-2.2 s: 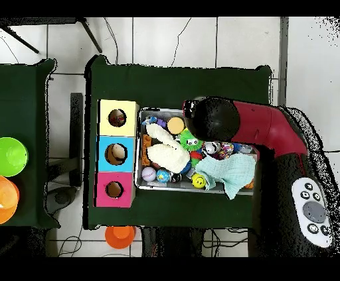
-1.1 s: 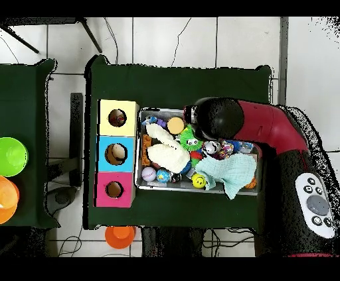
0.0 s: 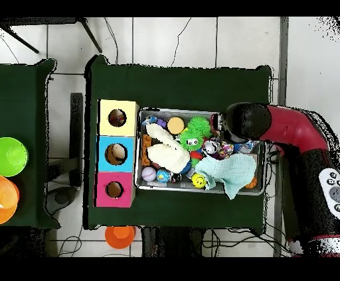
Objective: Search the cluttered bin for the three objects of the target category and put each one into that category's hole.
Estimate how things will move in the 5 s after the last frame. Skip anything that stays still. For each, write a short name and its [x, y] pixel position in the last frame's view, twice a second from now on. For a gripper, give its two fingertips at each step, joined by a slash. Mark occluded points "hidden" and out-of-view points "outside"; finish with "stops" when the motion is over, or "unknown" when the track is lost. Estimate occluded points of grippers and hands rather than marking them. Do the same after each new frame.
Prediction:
gripper: [219, 122]/[230, 122] [223, 125]/[233, 123] [222, 127]/[232, 125] [220, 128]/[231, 126] [223, 129]/[233, 126] [220, 134]/[230, 132] [217, 139]/[227, 136] [221, 141]/[230, 138] [223, 142]/[233, 139] [227, 143]/[237, 139] [227, 144]/[236, 139]

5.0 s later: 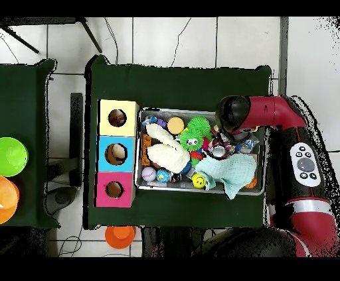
multicolored crushed can: [229, 150] [229, 150] [228, 150] [226, 150] [226, 150] [226, 150] [226, 150] [225, 150] [223, 150] stops
silver crushed can: [217, 151] [218, 151] [216, 145] [217, 134] stops
gripper: [227, 144]/[236, 139] [227, 144]/[236, 140] [231, 144]/[240, 140] [241, 140]/[251, 135] [244, 140]/[253, 135] [244, 142]/[254, 138] [239, 147]/[249, 144] [228, 145]/[237, 142] [222, 144]/[231, 141] [218, 143]/[227, 140] [217, 146]/[226, 142]

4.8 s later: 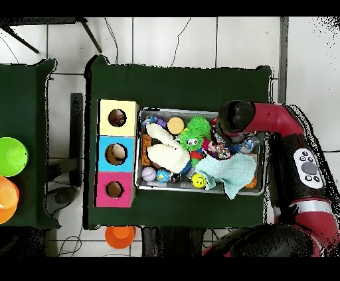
multicolored crushed can: [221, 150] [223, 152] [224, 152] [224, 152] [224, 152] [224, 151] [225, 149] [222, 144] [214, 128] [205, 115] [195, 105]
gripper: [216, 144]/[225, 140] [218, 150]/[227, 147] [220, 153]/[229, 149] [220, 153]/[230, 149] [222, 154]/[230, 151] [223, 154]/[229, 152] [226, 152]/[226, 152] [225, 148]/[225, 148] [218, 133]/[218, 133] [213, 119]/[213, 119] [196, 107]/[196, 107]

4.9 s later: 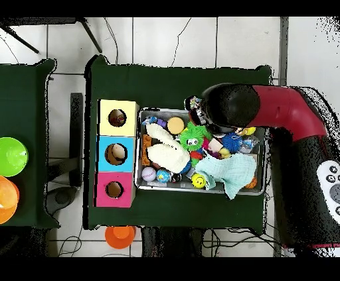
multicolored crushed can: [195, 105] hidden hidden [114, 81] [119, 82] [125, 89] [122, 101] [118, 108] [115, 109] [112, 109] [111, 111]
gripper: [201, 109]/[201, 109] [171, 104]/[171, 104] [132, 107]/[132, 107] [123, 92]/[123, 92] [133, 86]/[133, 86] [136, 98]/[136, 98] [131, 111]/[131, 111] [128, 115]/[128, 115] [124, 115]/[124, 115] [120, 115]/[120, 115] [119, 117]/[119, 117]

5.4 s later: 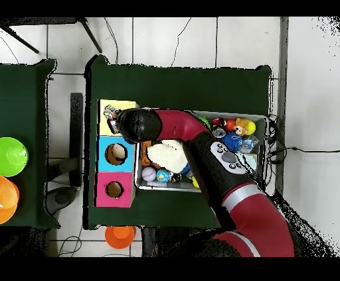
gripper: [117, 120]/[117, 120] [112, 121]/[122, 117] [112, 121]/[122, 117] [112, 122]/[121, 118] [115, 122]/[115, 122] [116, 122]/[116, 122] [117, 122]/[120, 120] [114, 126]/[123, 121] [114, 127]/[124, 122] [132, 132]/[141, 127] [149, 123]/[159, 117]

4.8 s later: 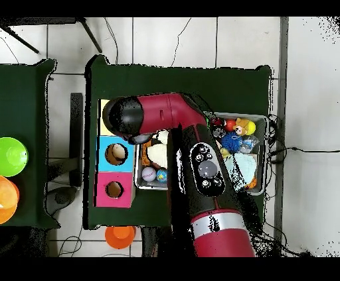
gripper: [137, 130]/[147, 124] [153, 122]/[163, 116] [168, 123]/[178, 118] [174, 127]/[184, 121] [174, 130]/[184, 125] [174, 136]/[184, 131] [173, 147]/[182, 142] [170, 152]/[178, 147] [170, 149]/[172, 148] [169, 147]/[169, 147] [168, 144]/[168, 144]

